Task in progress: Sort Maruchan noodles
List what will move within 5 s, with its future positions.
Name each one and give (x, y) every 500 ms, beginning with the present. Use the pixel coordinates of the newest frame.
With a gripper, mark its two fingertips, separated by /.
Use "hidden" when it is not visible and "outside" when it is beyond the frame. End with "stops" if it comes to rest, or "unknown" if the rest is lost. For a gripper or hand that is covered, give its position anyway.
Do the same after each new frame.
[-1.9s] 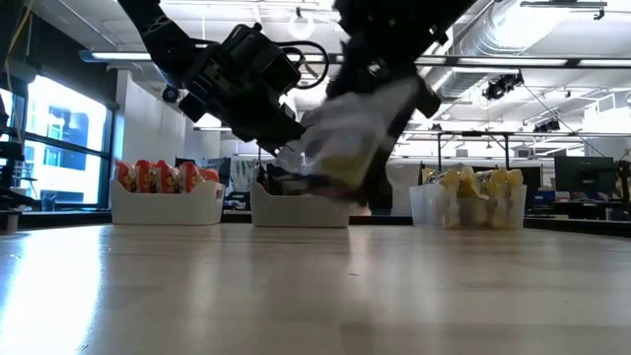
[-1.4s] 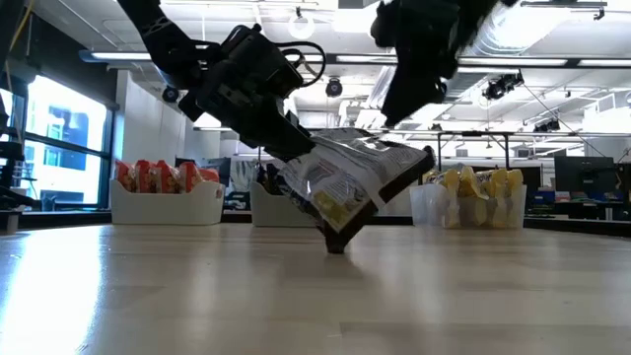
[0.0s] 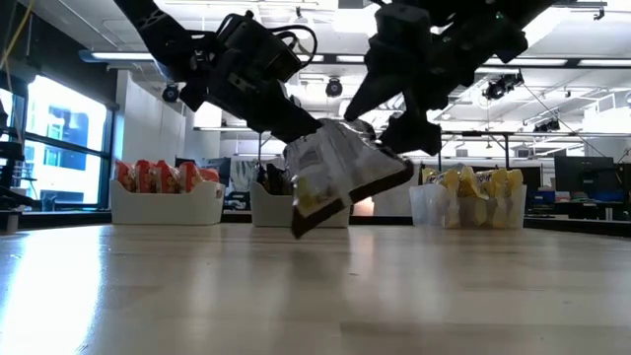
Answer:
dark brown and white noodle packet: (343, 172) (350, 166) (348, 146) (349, 140) (338, 123) (340, 135) (348, 110) (336, 143) (327, 170) (332, 178) (335, 180)
robot's left gripper: (321, 128)/(321, 128) (322, 124)/(322, 124) (321, 105)/(321, 105) (324, 101)/(323, 101) (306, 96)/(302, 92) (257, 97)/(256, 96) (235, 88)/(235, 88) (234, 96)/(234, 96) (231, 96)/(231, 96) (230, 101)/(229, 101) (229, 101)/(229, 101)
robot's right gripper: (347, 118)/(362, 158) (344, 113)/(360, 152) (337, 110)/(351, 149) (344, 121)/(349, 136) (336, 107)/(338, 119) (336, 121)/(340, 131) (346, 101)/(353, 106) (334, 140)/(341, 145) (322, 170)/(331, 173) (331, 176)/(339, 178) (333, 179)/(342, 180)

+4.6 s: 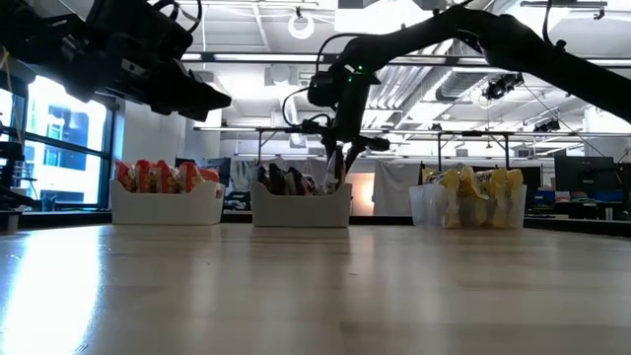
dark brown and white noodle packet: (333, 179) (335, 182) (335, 188) (336, 189) (335, 190) (330, 193) stops
robot's left gripper: (230, 101)/(229, 101) (229, 101)/(229, 101) (229, 101)/(229, 101) (228, 105)/(228, 105) (228, 105)/(228, 105) (228, 104)/(228, 104) (228, 103)/(228, 103) (232, 88)/(232, 88) (224, 94)/(224, 94) (210, 82)/(210, 82) (190, 79)/(190, 79)
robot's right gripper: (332, 175)/(340, 177) (332, 179)/(341, 181) (325, 180)/(342, 184) (328, 151)/(345, 156) (334, 172)/(339, 173) (326, 186)/(326, 186) (318, 174)/(329, 176) (312, 152)/(314, 152) (322, 123)/(322, 123) (420, 101)/(420, 101) (473, 79)/(473, 79)

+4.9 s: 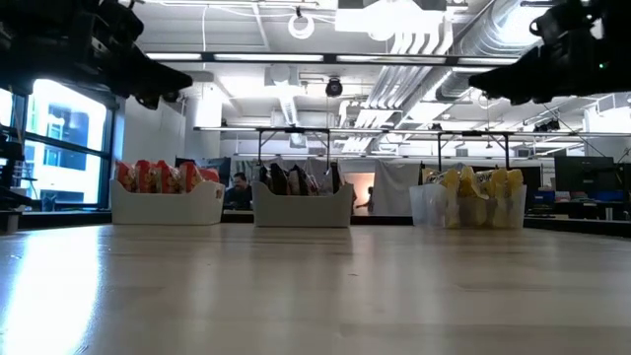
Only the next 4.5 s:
robot's left gripper: (193, 82)/(193, 82) (178, 91)/(178, 91) (172, 94)/(172, 94) (175, 108)/(175, 108) (176, 114)/(176, 114) stops
robot's right gripper: (468, 80)/(468, 80) (483, 85)/(483, 85) (479, 103)/(479, 103) (477, 112)/(477, 112) (476, 117)/(476, 117) stops

